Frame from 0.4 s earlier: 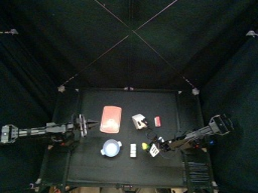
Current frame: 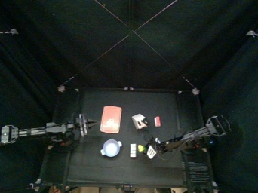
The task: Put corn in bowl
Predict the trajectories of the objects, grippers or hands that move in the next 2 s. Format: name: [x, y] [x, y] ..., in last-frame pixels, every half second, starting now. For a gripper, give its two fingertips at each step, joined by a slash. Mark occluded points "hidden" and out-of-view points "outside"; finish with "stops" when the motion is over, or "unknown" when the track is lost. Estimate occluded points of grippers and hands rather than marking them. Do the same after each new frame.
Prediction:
yellow and green toy corn: [142, 149] [123, 150] [114, 148] [111, 149] [110, 150]
robot's right gripper: [142, 152]/[145, 146] [124, 155]/[126, 148] [111, 151]/[114, 145] [111, 151]/[114, 144] [110, 150]/[114, 142]

